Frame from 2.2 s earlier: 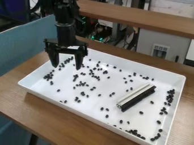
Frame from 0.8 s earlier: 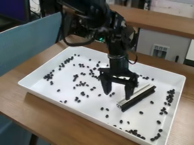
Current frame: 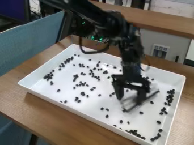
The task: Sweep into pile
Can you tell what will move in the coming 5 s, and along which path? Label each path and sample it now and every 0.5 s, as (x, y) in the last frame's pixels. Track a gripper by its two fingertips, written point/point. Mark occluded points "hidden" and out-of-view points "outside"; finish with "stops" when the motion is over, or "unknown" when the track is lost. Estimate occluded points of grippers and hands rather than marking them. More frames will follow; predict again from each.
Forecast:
silver and black bar brush: (139, 99) (142, 101) (136, 98) (105, 80) (72, 72) (49, 70) (54, 71) (77, 80) (115, 95) (119, 94) (99, 83)
black beans: (110, 92) (110, 92) (110, 92) (110, 92) (110, 92) (110, 92) (110, 92) (112, 93) (117, 95) (121, 97) (123, 98)
black robot gripper: (119, 99)/(139, 105) (127, 105)/(142, 112) (124, 105)/(135, 111) (95, 86)/(106, 91) (61, 77)/(72, 82) (38, 74)/(48, 80) (44, 74)/(53, 80) (68, 82)/(77, 88) (105, 96)/(114, 104) (110, 96)/(119, 105) (91, 87)/(100, 94)

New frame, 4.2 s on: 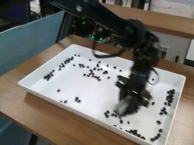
silver and black bar brush: (131, 101) (111, 90) (91, 79) (71, 69) (63, 67) (69, 65) (92, 73) (117, 84) (145, 101) (139, 99) (100, 71)
black beans: (120, 97) (121, 98) (123, 99) (125, 99) (125, 99) (125, 99) (128, 101) (132, 103) (139, 107) (140, 109) (140, 110)
black robot gripper: (121, 102)/(130, 112) (102, 93)/(111, 101) (83, 83)/(92, 90) (63, 75)/(72, 79) (54, 72)/(63, 76) (61, 69)/(69, 75) (83, 77)/(91, 83) (107, 86)/(115, 94) (133, 103)/(142, 113) (126, 104)/(134, 114) (91, 76)/(102, 81)

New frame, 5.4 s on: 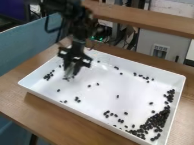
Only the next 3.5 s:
silver and black bar brush: (74, 66) (69, 65) (79, 67) (90, 68) (110, 76) (127, 84) (136, 92) (140, 95)
black beans: (140, 110) (140, 110) (140, 110) (141, 110) (142, 111) (143, 112) (144, 113) (145, 113)
black robot gripper: (65, 71)/(75, 76) (59, 70)/(67, 75) (70, 71)/(77, 77) (81, 73)/(88, 79) (101, 79)/(108, 87) (116, 86)/(124, 95) (124, 95)/(132, 104) (124, 98)/(140, 108)

